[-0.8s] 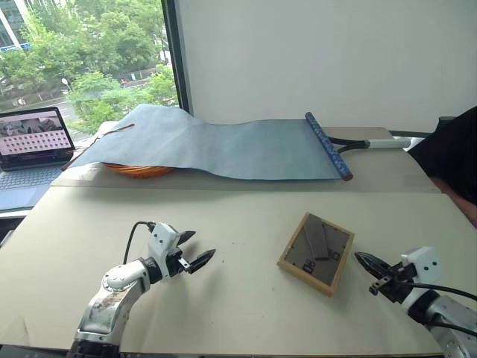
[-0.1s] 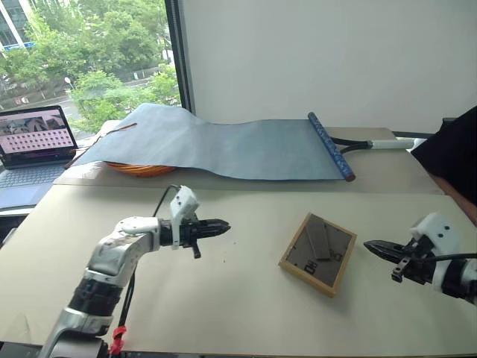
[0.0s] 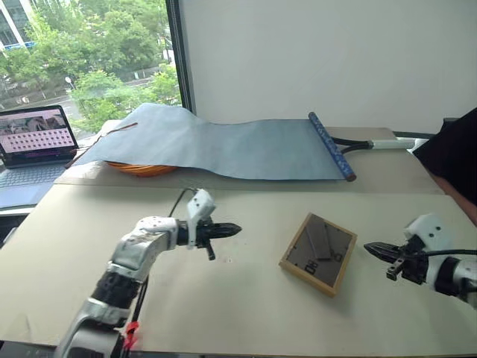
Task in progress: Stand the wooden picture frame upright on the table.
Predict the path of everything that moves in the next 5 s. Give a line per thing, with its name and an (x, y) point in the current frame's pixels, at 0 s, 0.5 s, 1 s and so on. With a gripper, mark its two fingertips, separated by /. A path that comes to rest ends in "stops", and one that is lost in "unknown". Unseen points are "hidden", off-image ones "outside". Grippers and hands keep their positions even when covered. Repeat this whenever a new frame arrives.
wooden picture frame: (317, 254) (302, 250) (291, 251) (280, 253) (270, 256) (266, 254) (261, 247) (258, 239) (255, 238) (246, 234) (244, 233)
left gripper: (242, 229)/(239, 226) (265, 249)/(263, 245) (265, 258)/(263, 255) (260, 265)/(256, 263) (254, 271)/(250, 271) (260, 269)/(253, 273) (257, 263)/(251, 267) (251, 257)/(245, 260) (245, 254)/(239, 257) (235, 249)/(230, 253) (234, 247)/(229, 251)
right gripper: (364, 246)/(365, 244) (329, 249)/(330, 245) (319, 253)/(320, 249) (314, 257)/(316, 254) (310, 261)/(312, 260) (293, 264)/(294, 261) (281, 258)/(284, 250) (261, 243)/(270, 225) (256, 240)/(264, 210) (280, 236)/(286, 201) (280, 231)/(280, 201)

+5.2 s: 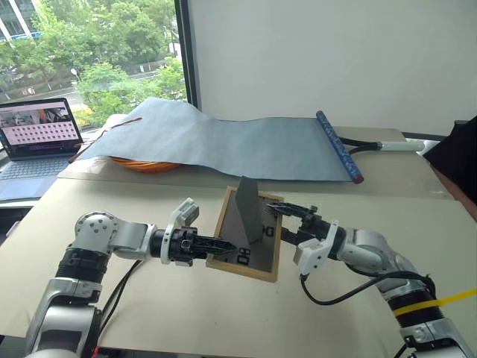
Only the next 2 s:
wooden picture frame: (247, 233) (244, 219) (260, 186) (258, 196) (257, 198)
left gripper: (237, 248)/(231, 251) (215, 227)/(209, 223) (204, 250)/(195, 239) (201, 249)/(191, 238) (196, 236)/(178, 221)
right gripper: (270, 230)/(266, 204) (266, 226)/(268, 210) (268, 204)/(262, 208) (264, 217)/(257, 220) (301, 223)/(288, 236)

